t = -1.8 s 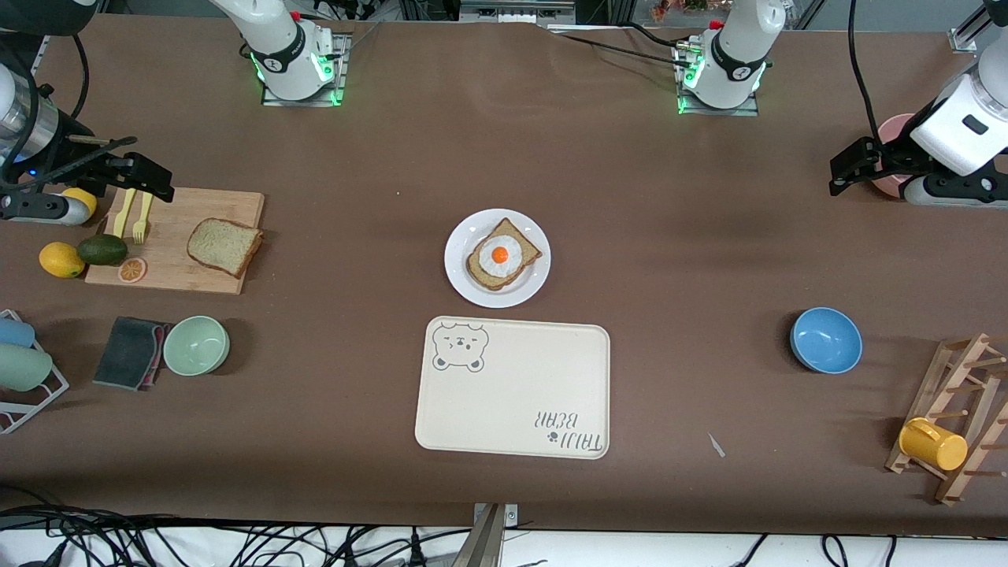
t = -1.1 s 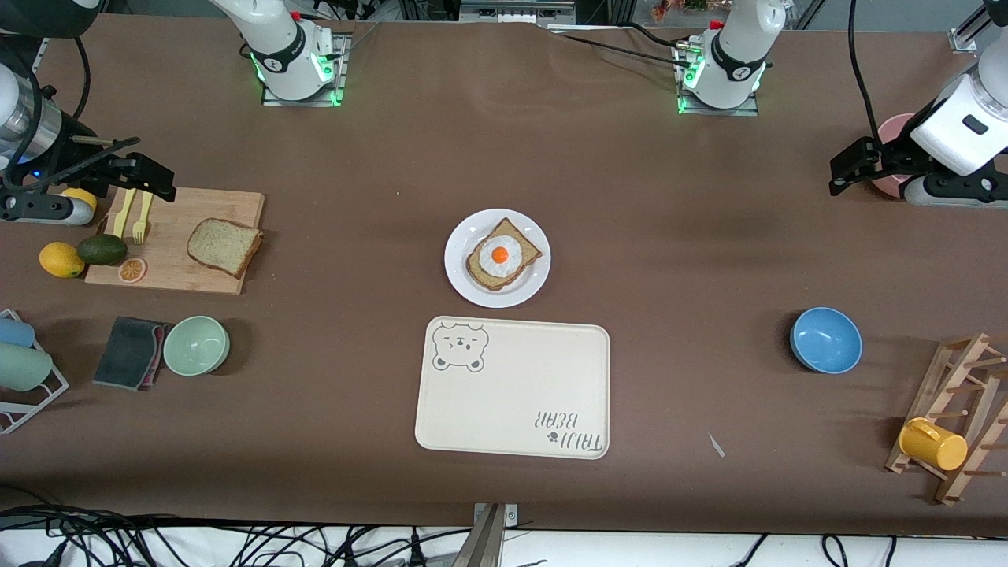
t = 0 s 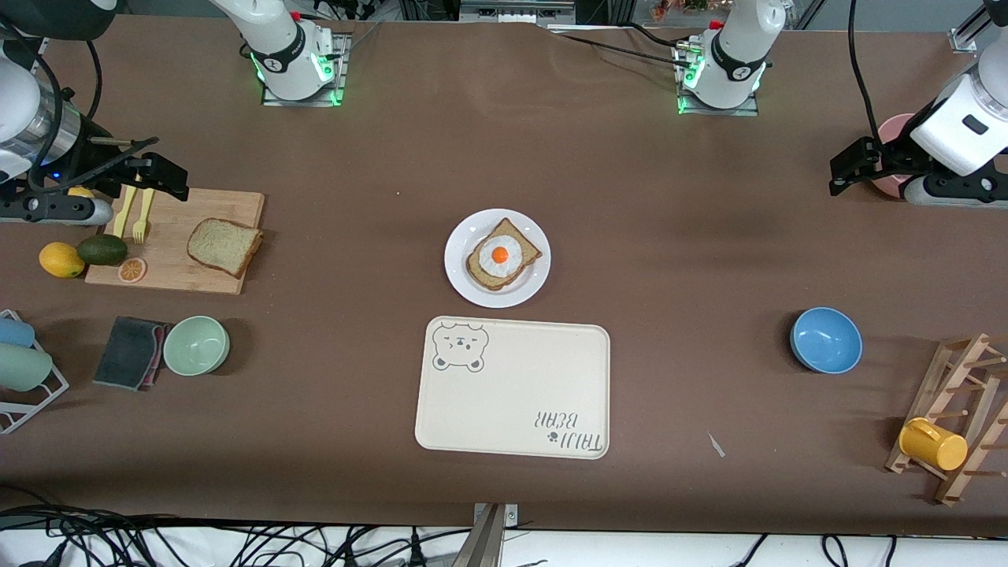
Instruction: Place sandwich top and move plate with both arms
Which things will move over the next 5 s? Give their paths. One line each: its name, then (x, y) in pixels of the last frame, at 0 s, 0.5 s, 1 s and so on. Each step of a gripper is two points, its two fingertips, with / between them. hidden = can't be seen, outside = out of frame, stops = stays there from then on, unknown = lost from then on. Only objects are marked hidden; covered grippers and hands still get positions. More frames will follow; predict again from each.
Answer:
plain bread slice: (224, 246) (224, 246) (224, 246) (224, 246) (224, 246) (224, 246) (224, 246) (218, 246) (241, 241) (306, 228) (375, 236)
robot's right gripper: (122, 192)/(183, 195) (122, 192)/(184, 195) (137, 192)/(197, 194) (188, 218)/(243, 220) (207, 229)/(254, 239) (223, 238)/(260, 245) (234, 240)/(264, 245) (236, 242)/(254, 246) (254, 240)/(259, 241) (325, 219)/(328, 220) (428, 208)/(431, 208)

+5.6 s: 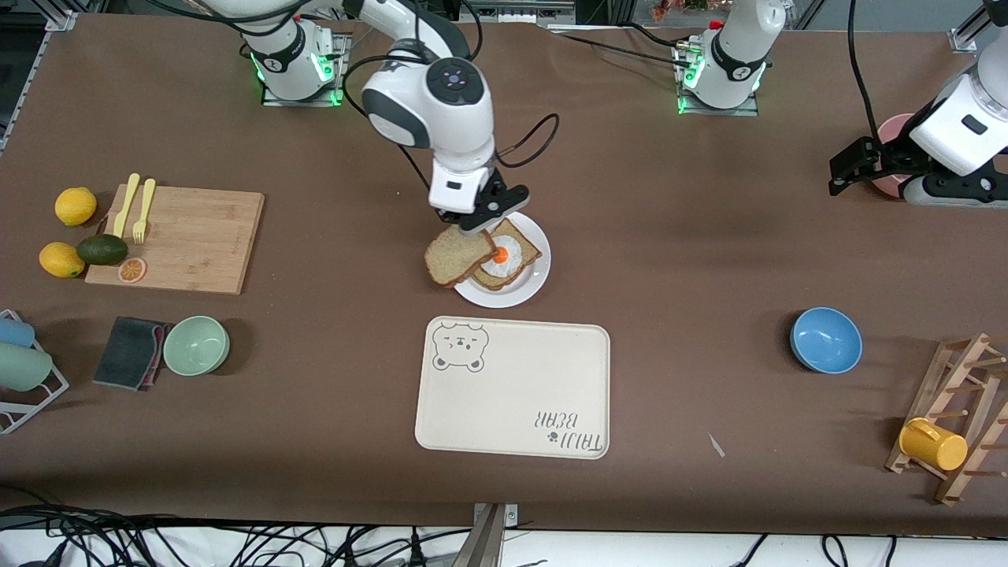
plain bread slice: (460, 254) (479, 257) (493, 258) (499, 254) stops
robot's left gripper: (832, 189)/(895, 192) (832, 189)/(895, 192) (832, 189)/(895, 192) (832, 189)/(895, 192) (832, 189)/(895, 192) (830, 190)/(893, 193) (796, 181)/(854, 188) (746, 173)/(796, 184) (668, 232)/(708, 241) (601, 260)/(637, 266) (565, 268)/(594, 276)
robot's right gripper: (472, 223)/(475, 222) (509, 219)/(511, 217) (503, 231)/(505, 230) (507, 227)/(514, 222) (486, 233)/(520, 210) (325, 259)/(377, 241) (207, 228)/(265, 221) (135, 206)/(192, 209) (100, 215)/(156, 217) (87, 224)/(147, 227) (85, 223)/(146, 226)

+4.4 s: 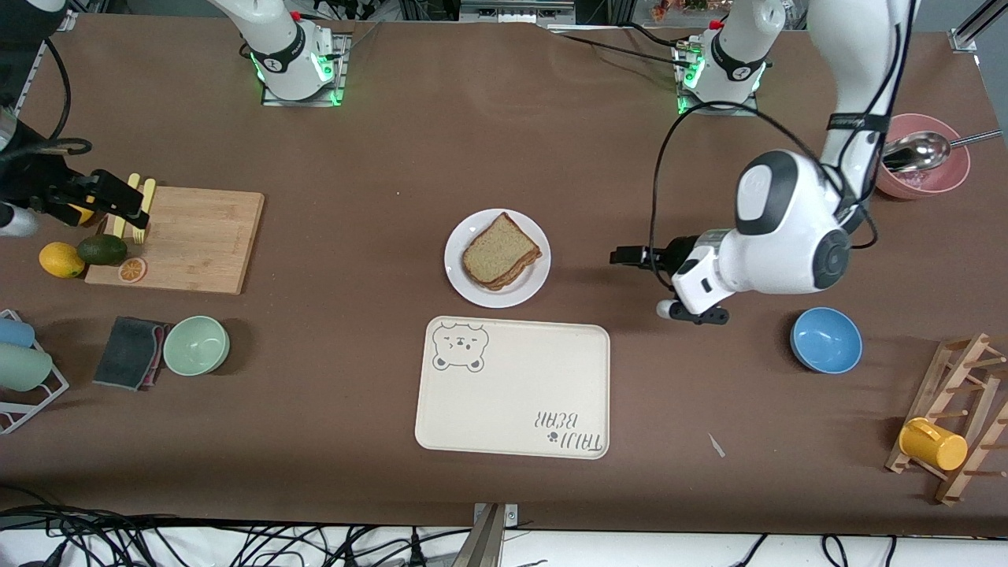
plain bread slice: (501, 252) (501, 252) (501, 252) (501, 252) (501, 252) (501, 252) (499, 254) (498, 256) (500, 262) (509, 270) (511, 290)
white round plate: (498, 258) (498, 258) (498, 258) (498, 258) (498, 258) (498, 258) (498, 258) (498, 258) (500, 265) (508, 273) (509, 293)
toast with fried egg: (502, 255) (502, 255) (502, 255) (502, 255) (502, 255) (502, 255) (501, 255) (501, 255) (503, 262) (512, 270) (514, 290)
robot's left gripper: (612, 257)/(649, 264) (567, 265)/(598, 274) (555, 270)/(577, 279) (535, 271)/(556, 279) (530, 273)/(547, 283) (532, 274)/(542, 281) (535, 277)/(538, 279) (535, 276)/(536, 277) (536, 278)/(537, 279) (550, 290)/(551, 291) (555, 303)/(556, 304)
robot's right gripper: (82, 221)/(143, 224) (86, 223)/(147, 227) (85, 226)/(146, 229) (104, 229)/(166, 229) (119, 230)/(181, 229) (115, 235)/(177, 234) (123, 238)/(185, 236) (120, 238)/(182, 237) (119, 238)/(181, 237) (120, 245)/(181, 244) (118, 256)/(178, 257)

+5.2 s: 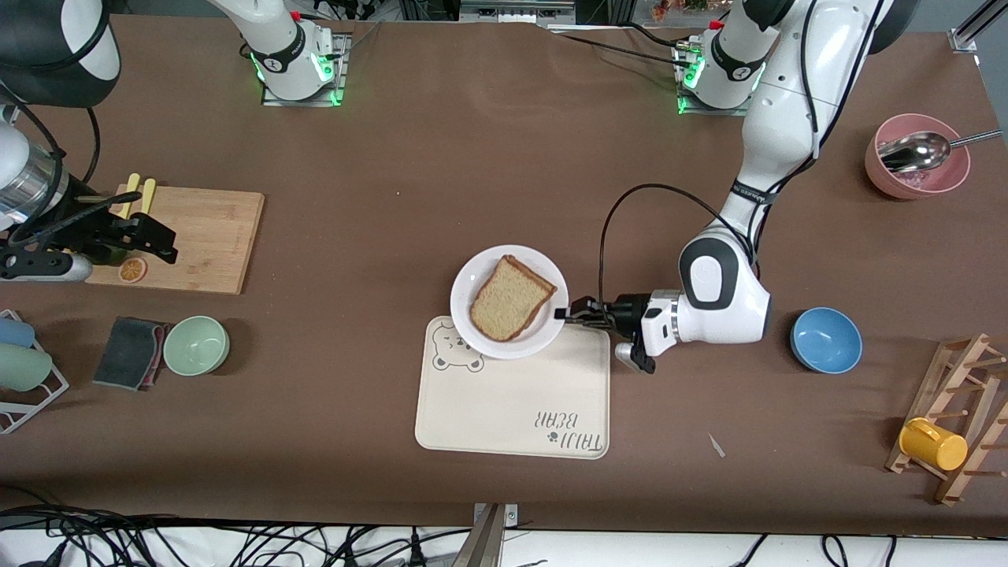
plain bread slice: (510, 298) (527, 348) (530, 363) stops
white round plate: (509, 301) (526, 350) (528, 364) stops
toast with fried egg: (513, 298) (530, 346) (533, 359) stops
robot's left gripper: (555, 315)/(556, 315) (574, 362)/(575, 363) (574, 367)/(575, 368) (572, 370)/(575, 371) (575, 370)/(590, 379) (595, 362)/(617, 378) (625, 350)/(657, 369) (683, 328)/(727, 350) (744, 264)/(803, 282) (794, 219)/(857, 232) (810, 201)/(873, 211)

